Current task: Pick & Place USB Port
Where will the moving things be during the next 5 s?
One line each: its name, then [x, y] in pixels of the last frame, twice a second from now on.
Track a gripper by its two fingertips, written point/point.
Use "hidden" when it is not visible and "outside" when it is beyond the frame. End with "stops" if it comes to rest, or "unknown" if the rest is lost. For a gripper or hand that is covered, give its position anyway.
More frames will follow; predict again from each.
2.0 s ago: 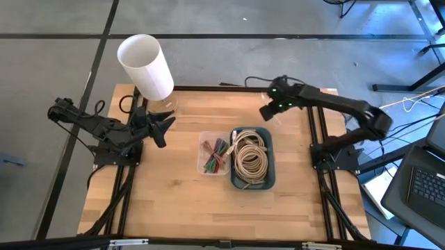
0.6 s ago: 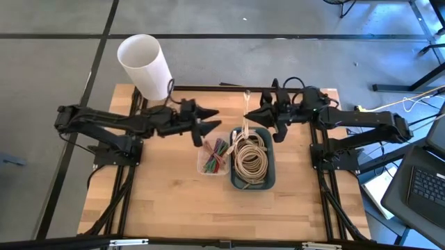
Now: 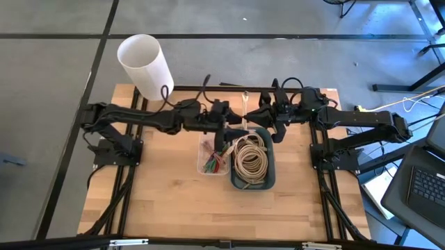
white bundled USB cable: [245, 115] [245, 117] [244, 118] [222, 126] [215, 139] [216, 147] [219, 151] stops
robot's left gripper: [249, 122]/[248, 133] [250, 132]/[250, 132] [249, 131]/[249, 131] [221, 138]/[221, 138] [214, 152]/[214, 152] [216, 168]/[216, 168] [217, 162]/[217, 163] [216, 163]/[216, 163] [217, 165]/[220, 167] [214, 153]/[216, 155] [205, 141]/[205, 145]
robot's right gripper: [244, 116]/[244, 116] [244, 117]/[244, 117] [253, 119]/[252, 112] [275, 116]/[277, 109] [275, 116]/[276, 110] [275, 117]/[276, 111] [275, 117]/[276, 111] [275, 117]/[276, 111] [275, 117]/[276, 111] [275, 118]/[276, 112] [278, 133]/[275, 127]

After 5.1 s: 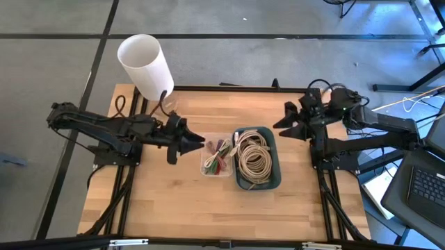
robot's left gripper: [205, 140]/[205, 145] [186, 97]/[186, 98] [155, 113]/[155, 113] [172, 126]/[172, 126] [180, 131]/[180, 131] [181, 135]/[181, 135] [181, 137]/[181, 138] [182, 141]/[182, 141] [180, 136]/[180, 136] [177, 134]/[177, 134] [176, 145]/[176, 145]
robot's right gripper: [279, 134]/[273, 127] [274, 81]/[274, 80] [311, 106]/[311, 106] [292, 117]/[292, 117] [282, 116]/[282, 116] [277, 126]/[277, 126] [276, 131]/[276, 131] [276, 131]/[276, 130] [279, 128]/[280, 127] [281, 128]/[281, 126] [280, 136]/[280, 134]

